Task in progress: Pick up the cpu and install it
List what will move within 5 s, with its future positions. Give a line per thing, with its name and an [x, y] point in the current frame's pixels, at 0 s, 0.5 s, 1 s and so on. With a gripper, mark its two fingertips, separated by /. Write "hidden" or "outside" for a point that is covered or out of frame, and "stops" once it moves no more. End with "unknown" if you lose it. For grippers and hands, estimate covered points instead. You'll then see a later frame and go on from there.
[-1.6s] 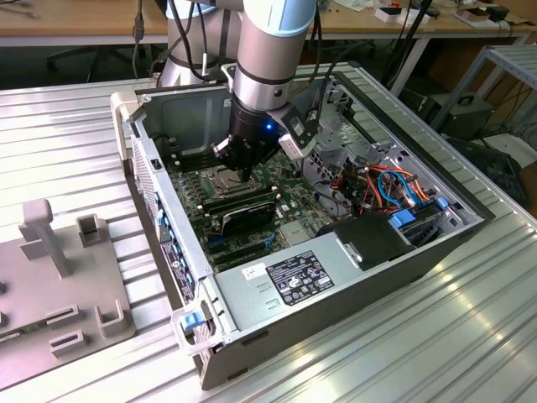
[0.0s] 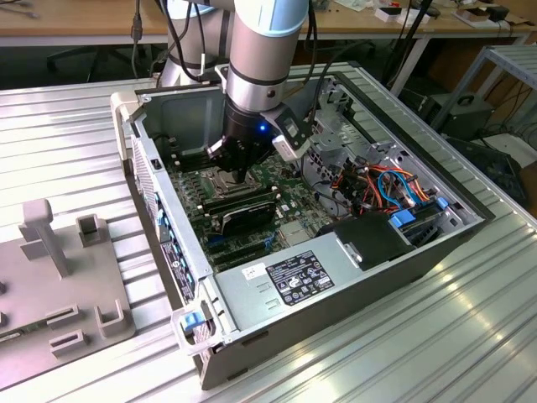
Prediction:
gripper: [239, 178]/[239, 178] [239, 178]/[239, 179] [240, 179]/[239, 179] [240, 179]/[240, 179] [240, 179]/[239, 180] [237, 180]/[237, 180] [235, 181]/[235, 181] [233, 181]/[232, 182] [232, 183]/[232, 183] stops

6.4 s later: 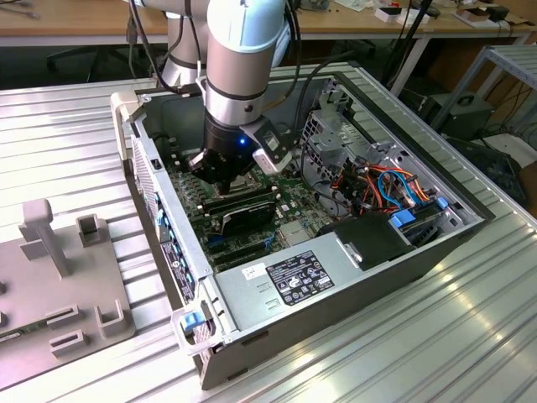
gripper: [224, 189]/[224, 189] [223, 191]/[223, 191] [222, 192]/[222, 192] [222, 193]/[222, 193] [221, 192]/[220, 192] [219, 193]/[219, 193] [219, 191]/[219, 191] [221, 191]/[221, 191] [229, 188]/[229, 189] [237, 187]/[236, 187] [239, 186]/[239, 186]

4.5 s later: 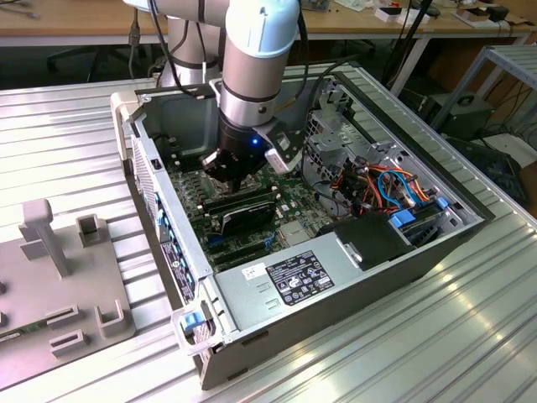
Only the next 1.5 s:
gripper: [237, 187]/[236, 187] [239, 186]/[239, 186] [239, 182]/[239, 182] [237, 175]/[237, 175]

